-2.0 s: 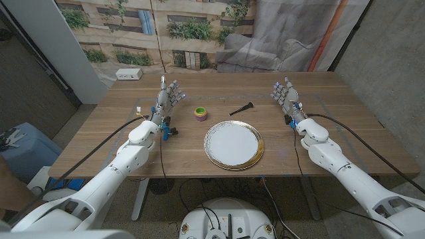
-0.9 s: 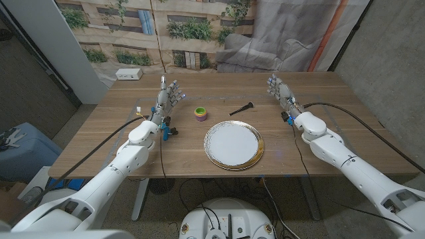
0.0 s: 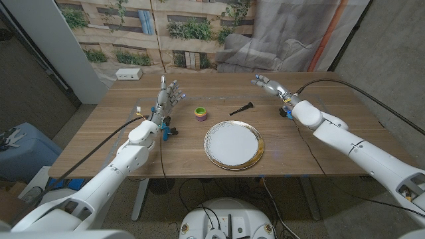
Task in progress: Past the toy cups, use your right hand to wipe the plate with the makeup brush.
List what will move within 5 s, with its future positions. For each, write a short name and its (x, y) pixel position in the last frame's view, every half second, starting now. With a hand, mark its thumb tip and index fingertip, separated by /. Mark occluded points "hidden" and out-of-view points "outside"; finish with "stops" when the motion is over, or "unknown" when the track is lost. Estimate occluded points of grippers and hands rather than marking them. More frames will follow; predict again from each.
right robot hand: (252, 81)/(256, 76) (246, 88)/(248, 76) (245, 94)/(243, 81) (245, 100)/(239, 86) (244, 105)/(237, 91) (244, 109)/(236, 96) (243, 112)/(235, 101) (242, 113)/(234, 103) (241, 113)/(233, 105) (240, 113)/(233, 108) (238, 113)/(234, 109)

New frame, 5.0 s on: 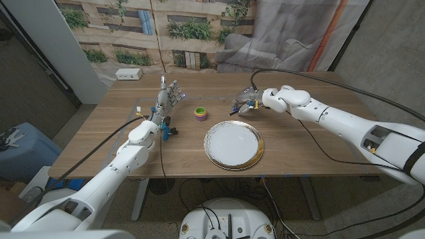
black makeup brush: (242, 109) (242, 109) (242, 109) (242, 109) (242, 109) (242, 109) (241, 109) (240, 106) (239, 102) stops
right robot hand: (238, 113)/(234, 109) (238, 114)/(235, 110) (239, 114)/(235, 110) (239, 113)/(235, 110) (238, 113)/(235, 110) (238, 112)/(236, 110) (237, 112)/(235, 110) (236, 109)/(234, 106) (236, 104)/(233, 102) (236, 101)/(232, 98) (237, 98)/(233, 95)

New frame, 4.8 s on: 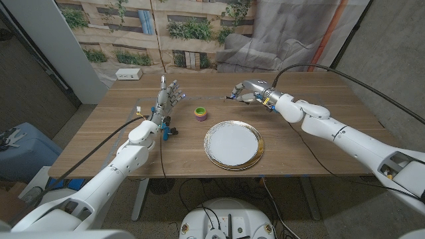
black makeup brush: (238, 100) (240, 100) (242, 100) (244, 100) (245, 101) (244, 104) (242, 108) (238, 111) (235, 115) (233, 118) (232, 119)
right robot hand: (236, 99)/(232, 96) (238, 97)/(235, 94) (240, 96)/(238, 92) (243, 95)/(242, 91) (245, 97)/(245, 92) (243, 99)/(245, 95) (241, 103)/(243, 98) (238, 107)/(240, 103) (235, 111)/(237, 106) (233, 114)/(235, 109) (231, 116)/(233, 111)

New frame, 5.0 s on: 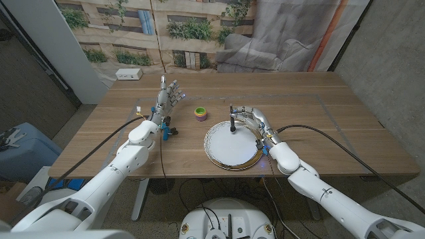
black makeup brush: (232, 119) (232, 122) (232, 123) (234, 124) (236, 125) (239, 126) (241, 126) (241, 126) (239, 126) (236, 127) (234, 127)
right robot hand: (231, 116)/(233, 111) (231, 118)/(233, 113) (231, 119)/(233, 114) (232, 119)/(234, 115) (234, 120)/(236, 116) (237, 121)/(239, 116) (240, 121)/(241, 117) (240, 121)/(242, 118) (238, 121)/(239, 118) (235, 121)/(236, 118) (232, 121)/(233, 118)

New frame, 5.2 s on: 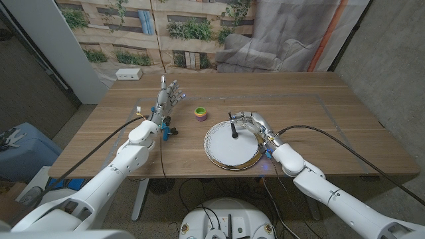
black makeup brush: (233, 127) (232, 126) (232, 126) (235, 127) (238, 127) (240, 127) stops
right robot hand: (231, 121)/(232, 118) (230, 121)/(232, 117) (231, 121)/(232, 117) (234, 122)/(235, 118) (237, 122)/(238, 118) (239, 122)/(241, 118) (242, 122)/(243, 118) (244, 121)/(245, 118) stops

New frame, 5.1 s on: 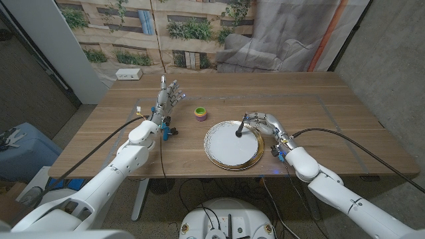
black makeup brush: (241, 126) (236, 126) (232, 127) (229, 125) (227, 123) (226, 121) (232, 117) (238, 113) (244, 110) (252, 109) (259, 108)
right robot hand: (244, 121)/(246, 117) (238, 122)/(240, 118) (234, 123)/(236, 118) (232, 121)/(234, 117) (230, 120)/(232, 115) (229, 118)/(231, 113) (234, 113)/(236, 108) (240, 108)/(241, 104) (246, 105)/(247, 101) (254, 105)/(252, 101) (260, 105)/(256, 101)

